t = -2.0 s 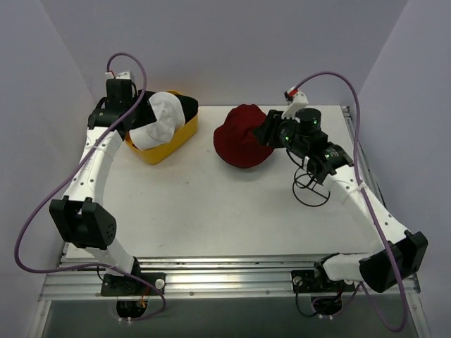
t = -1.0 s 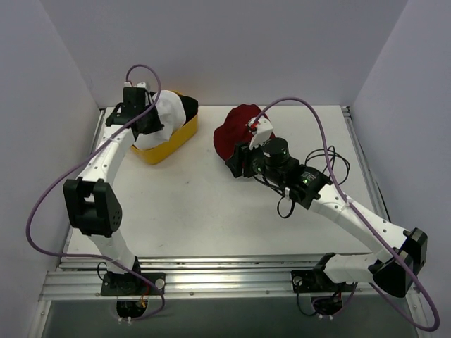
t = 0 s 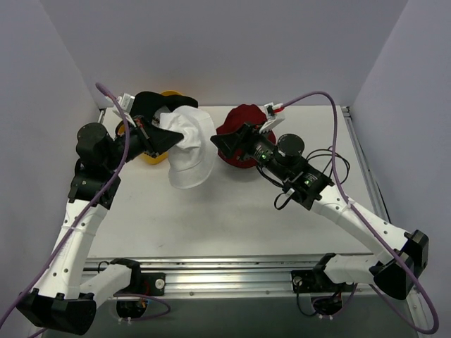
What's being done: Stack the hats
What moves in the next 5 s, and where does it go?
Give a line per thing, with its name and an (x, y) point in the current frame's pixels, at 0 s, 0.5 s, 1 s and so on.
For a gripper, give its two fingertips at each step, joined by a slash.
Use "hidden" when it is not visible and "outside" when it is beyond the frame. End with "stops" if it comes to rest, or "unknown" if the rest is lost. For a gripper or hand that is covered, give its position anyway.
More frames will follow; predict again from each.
white bucket hat: (190, 145) (198, 141) (206, 136) (219, 114) (231, 117) (242, 121) (245, 123) (244, 122) (231, 125) stops
robot's left gripper: (182, 134)/(182, 134) (185, 126)/(185, 126) (192, 129)/(192, 129) (200, 115)/(200, 115) (206, 108)/(206, 108) (229, 109)/(230, 109) (213, 118)/(223, 117) (212, 132)/(222, 130) (213, 127)/(225, 129) (215, 123)/(228, 125) (218, 125)/(231, 127)
robot's right gripper: (212, 137)/(226, 135) (224, 131)/(235, 132) (228, 128)/(232, 128) (243, 97)/(244, 98) (242, 105)/(244, 105) (267, 103)/(268, 103) (273, 114)/(274, 115) (271, 118)/(272, 118) (247, 107)/(248, 107) (253, 105)/(259, 105) (271, 98)/(278, 101)

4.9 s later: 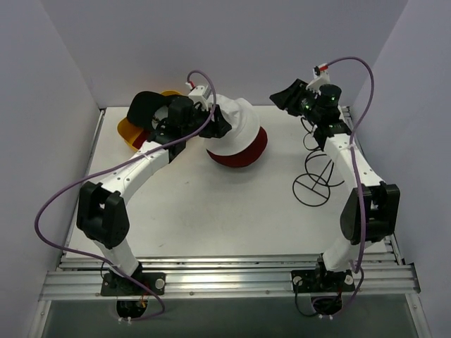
robot's left gripper: (218, 125)/(231, 127) (222, 127)/(233, 128) (225, 128)/(232, 129) (228, 129)/(229, 129) (237, 119)/(237, 119) (235, 127)/(243, 130) (200, 121)/(214, 122) (199, 134)/(208, 132) (203, 131)/(211, 130) (210, 131)/(210, 131) (209, 133)/(209, 133)
robot's right gripper: (270, 97)/(278, 100) (259, 116)/(267, 120) (258, 119)/(264, 122) (259, 122)/(261, 123) (262, 123)/(264, 123) (269, 125)/(270, 126) (266, 131)/(267, 132) stops

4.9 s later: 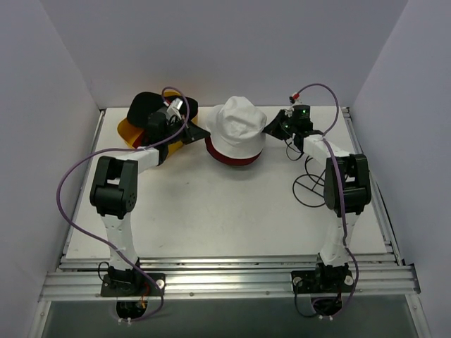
robot's left gripper: (209, 133)/(209, 133) (207, 139)/(207, 139) (211, 141)/(211, 141) (216, 153)/(217, 153) (207, 141)/(218, 142) (199, 130)/(210, 130) (211, 129)/(222, 128) (212, 131)/(223, 130) (190, 132)/(200, 130) (201, 132)/(210, 131) (206, 127)/(212, 125)
robot's right gripper: (264, 129)/(266, 130) (265, 127)/(266, 128) (263, 126)/(265, 127) (263, 115)/(269, 117) (279, 117)/(286, 120) (262, 135)/(269, 137) (255, 135)/(261, 137) (256, 139)/(263, 141) (274, 129)/(280, 132) (275, 121)/(281, 123) (270, 126)/(275, 129)

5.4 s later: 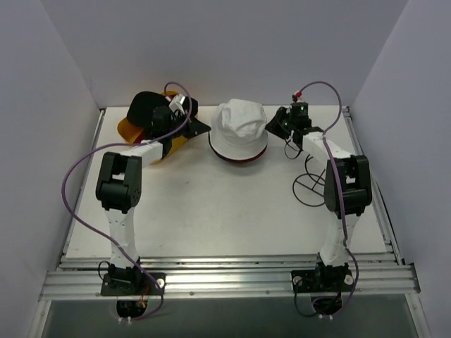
robot's left gripper: (210, 128)/(210, 128) (210, 131)/(210, 131) (212, 133)/(212, 133) (195, 124)/(204, 122) (223, 92)/(234, 94) (228, 111)/(238, 112) (223, 110)/(236, 111) (175, 92)/(194, 91) (154, 121)/(172, 121) (161, 121)/(174, 123) (163, 121)/(173, 122)
robot's right gripper: (265, 128)/(269, 130) (260, 131)/(264, 133) (258, 131)/(263, 133) (276, 128)/(281, 130) (251, 139)/(256, 140) (249, 150)/(253, 151) (254, 150)/(259, 151) (262, 162)/(268, 162) (268, 176)/(274, 175) (271, 177)/(276, 176) (271, 178)/(277, 177)

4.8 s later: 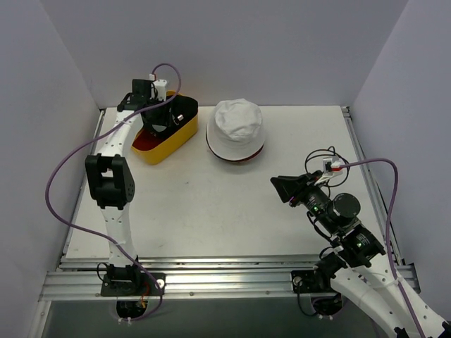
black baseball cap: (162, 112) (163, 114) (164, 114) (162, 115) (189, 139) (211, 185) (213, 176) (209, 175) (214, 175) (215, 172) (246, 162)
robot's left gripper: (161, 122)/(173, 124) (168, 126)/(173, 127) (168, 117)/(168, 117) (152, 81)/(152, 81) (189, 124)/(189, 124) (209, 160)/(209, 160) (212, 155)/(212, 155) (215, 152)/(215, 152) (218, 156)/(218, 156) (223, 155)/(223, 155) (214, 145)/(222, 149)
robot's right gripper: (271, 178)/(277, 176) (272, 178)/(277, 177) (270, 178)/(276, 177) (270, 171)/(277, 169) (259, 148)/(272, 142) (253, 176)/(264, 167) (242, 188)/(250, 181) (231, 192)/(239, 183) (235, 192)/(245, 181) (239, 188)/(240, 185) (267, 175)/(269, 175)

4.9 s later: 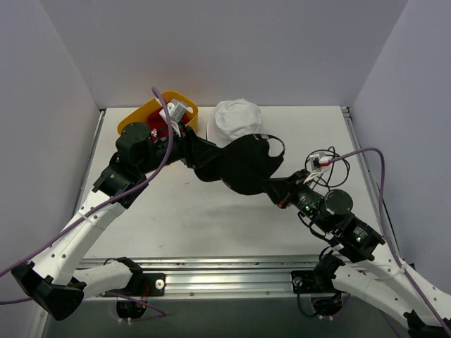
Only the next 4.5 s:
black baseball cap: (241, 163) (283, 158) (314, 155) (327, 157) (335, 153) (337, 156) (340, 158) (342, 158) (330, 166) (308, 175)
robot's left gripper: (217, 145)/(223, 149) (217, 165)/(235, 171) (201, 173)/(220, 180) (196, 173)/(215, 180) (196, 172)/(215, 179) (196, 173)/(216, 179) (195, 173)/(215, 180) (194, 173)/(214, 180) (193, 173)/(213, 179) (189, 172)/(209, 177)
robot's right gripper: (259, 179)/(262, 179) (300, 164)/(303, 166) (308, 158)/(311, 161) (330, 151)/(333, 154) (343, 141)/(346, 144) (348, 126)/(356, 135) (366, 127)/(373, 135) (371, 132)/(376, 140) (358, 139)/(362, 145) (306, 144)/(310, 149)

